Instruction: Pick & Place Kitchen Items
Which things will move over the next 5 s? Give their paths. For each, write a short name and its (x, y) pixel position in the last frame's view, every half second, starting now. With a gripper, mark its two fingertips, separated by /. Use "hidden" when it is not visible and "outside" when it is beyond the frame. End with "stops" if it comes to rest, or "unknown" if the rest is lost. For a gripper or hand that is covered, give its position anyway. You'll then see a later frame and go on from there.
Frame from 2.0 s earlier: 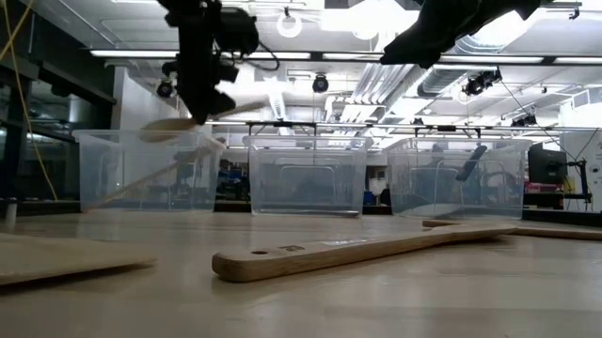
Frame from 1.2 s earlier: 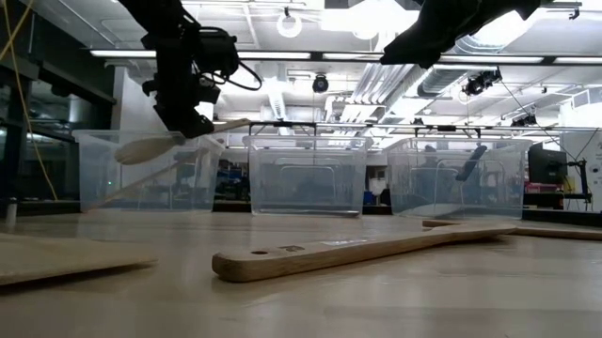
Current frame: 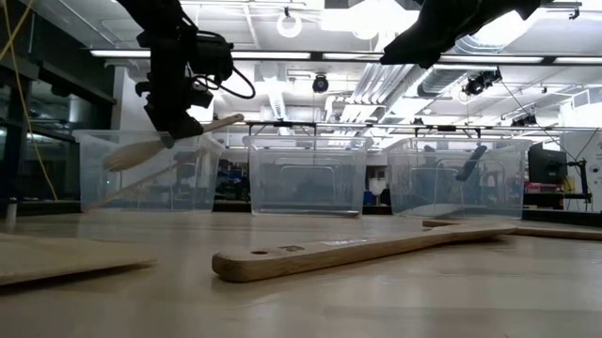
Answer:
wooden spoon: (166, 145) (164, 149) (164, 155) (158, 170) stops
robot's left gripper: (165, 138)/(169, 144) (161, 144)/(164, 149) (160, 143)/(165, 150) (165, 135)/(173, 144) (173, 122)/(181, 130) (190, 108)/(196, 113) (182, 94)/(174, 94) (157, 80)/(136, 73) (122, 90)/(71, 70) (60, 166)/outside (9, 199)/outside

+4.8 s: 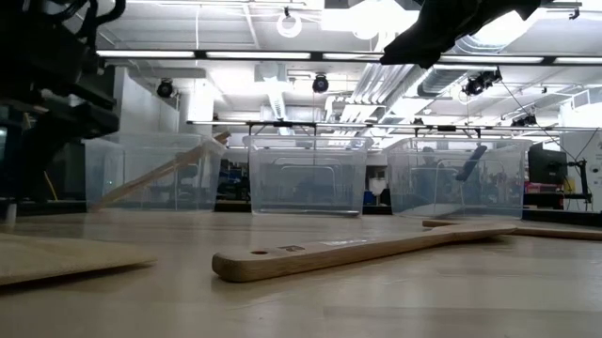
flat wooden spatula: (55, 257) (55, 257) (52, 257) (52, 255) (113, 210) (189, 154) (265, 98) (294, 75) (303, 66) (315, 50) (326, 33)
robot's left gripper: (21, 190)/outside (5, 214)/outside outside outside (4, 221)/outside (118, 159)/(102, 161) (218, 116)/(214, 117) (262, 93)/(263, 92) (266, 83)/(267, 83) (306, 56)/(309, 54) (335, 14)/(338, 9)
robot's right gripper: (386, 52)/(382, 61) (386, 52)/(382, 61) (386, 52)/(382, 61) (386, 52)/(382, 61) (386, 52)/(382, 61) (386, 52)/(382, 61) (386, 53)/(381, 60) (386, 52)/(382, 62) (424, 99)/(423, 110) (413, 50)/(406, 69) outside/(371, 11)

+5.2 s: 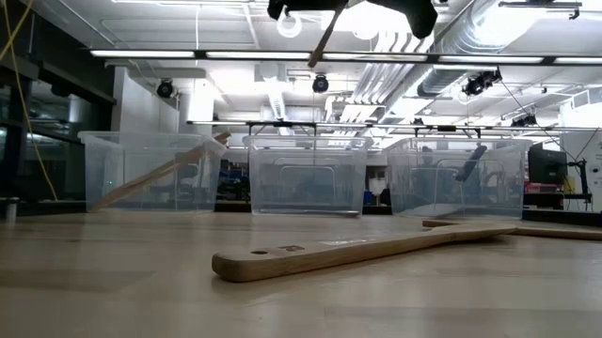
flat wooden spatula: (329, 29) (333, 26) (336, 23) (339, 20) (339, 20) (339, 19) (355, 28) (376, 41) (397, 53) (410, 83) (423, 113)
robot's left gripper: (339, 5)/outside outside outside outside outside outside outside (276, 0)/outside outside (217, 12)/(225, 13) (217, 60)/(222, 53)
robot's right gripper: outside outside outside outside outside outside outside outside (396, 22)/(403, 27) (432, 50)/(440, 53) (439, 93)/(447, 96)

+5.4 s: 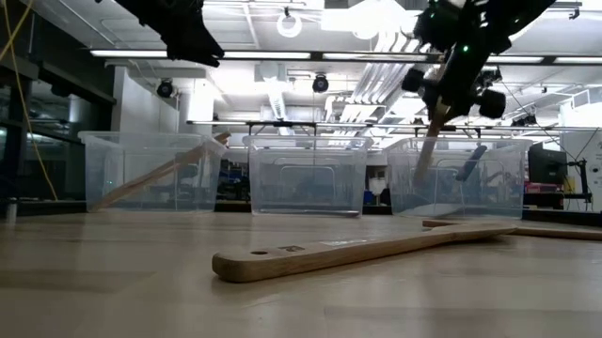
flat wooden spatula: (433, 137) (442, 155) (451, 174) stops
robot's left gripper: (218, 64)/(222, 55) (220, 61)/(225, 52) (219, 62)/(224, 53) (220, 60)/(227, 49) (217, 62)/(229, 48) (217, 67)/(229, 52) (221, 65)/(231, 50) (224, 62)/(232, 45) (224, 62)/(230, 44) (224, 59)/(227, 38) (221, 61)/(224, 40)
robot's right gripper: (433, 119)/(441, 122) (434, 143)/(445, 147) (432, 129)/(450, 136) (430, 99)/(447, 106) (426, 70)/(439, 79) (426, 65)/(435, 77) (442, 37)/(441, 61) outside/(495, 36) outside/(547, 45) outside outside

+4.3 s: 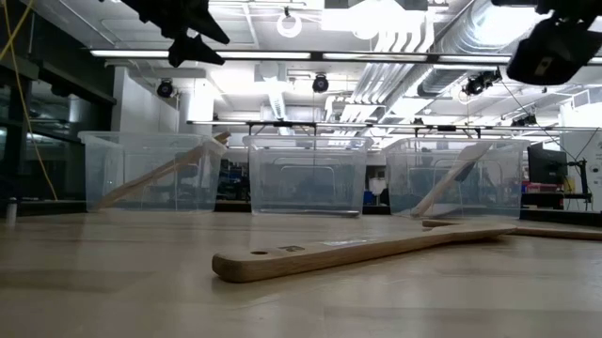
black-handled knife: hidden hidden hidden hidden hidden hidden hidden hidden (494, 94) (481, 85) (460, 70)
robot's right gripper: outside/(587, 60) outside outside outside outside outside outside outside (598, 135)/(573, 138) (531, 123)/(518, 126) (446, 51)/(446, 54)

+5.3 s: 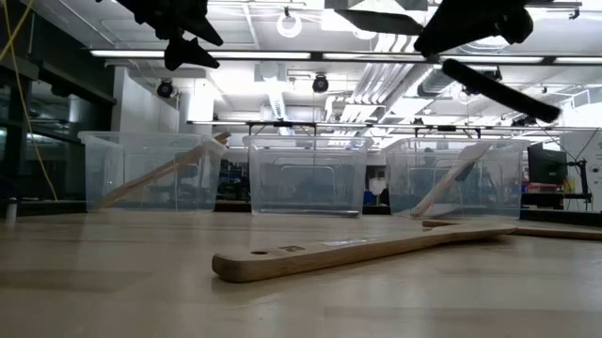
black-handled knife: (447, 61) (424, 64) (431, 70) (435, 84) (439, 97) (447, 109) (454, 118) (463, 134) (464, 152) (466, 166) (467, 166)
robot's right gripper: (419, 49)/(423, 53) (409, 52)/(415, 55) (423, 56)/(429, 58) (442, 69)/(448, 70) (451, 83)/(456, 85) (450, 101)/(456, 103) (452, 110)/(458, 111) (459, 125)/(466, 127) (453, 129)/(462, 132) (445, 134)/(463, 139) (435, 132)/(459, 138)

